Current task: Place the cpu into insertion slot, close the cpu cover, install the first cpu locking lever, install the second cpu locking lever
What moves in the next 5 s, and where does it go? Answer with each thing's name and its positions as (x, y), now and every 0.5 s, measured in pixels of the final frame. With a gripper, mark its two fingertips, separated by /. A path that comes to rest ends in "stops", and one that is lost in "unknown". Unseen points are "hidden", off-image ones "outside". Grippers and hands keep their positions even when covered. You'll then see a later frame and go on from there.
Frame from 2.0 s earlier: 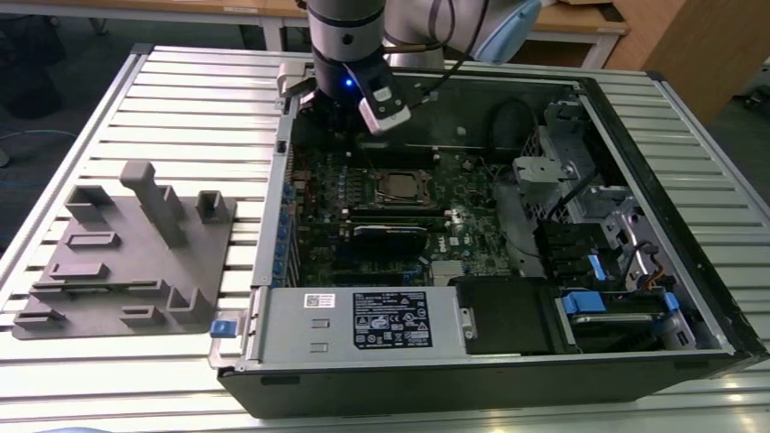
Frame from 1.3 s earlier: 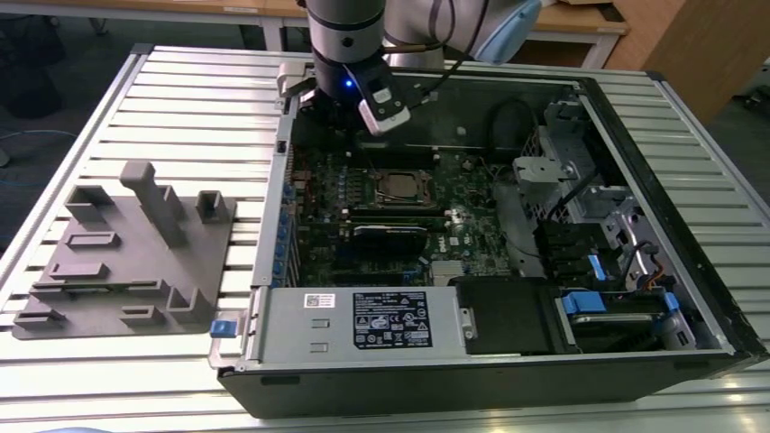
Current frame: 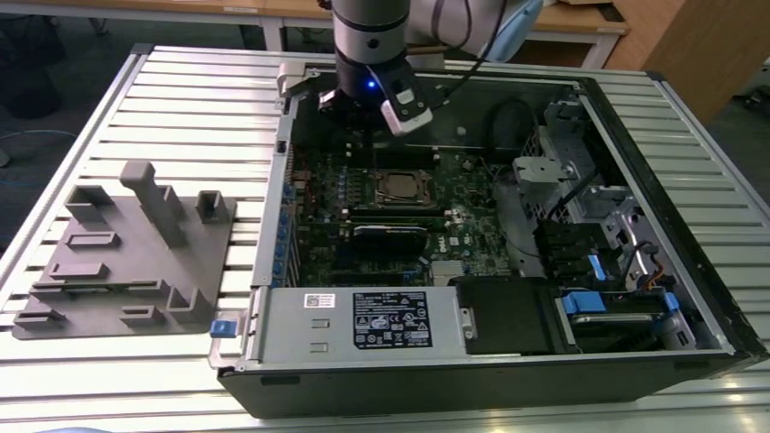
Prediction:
gripper: (368, 147)/(368, 147) (376, 147)/(375, 147) (381, 148)/(381, 148) (382, 148)/(381, 148) (382, 150)/(381, 150) (384, 150)/(383, 150) (386, 149)/(386, 149) (387, 148)/(387, 148) stops

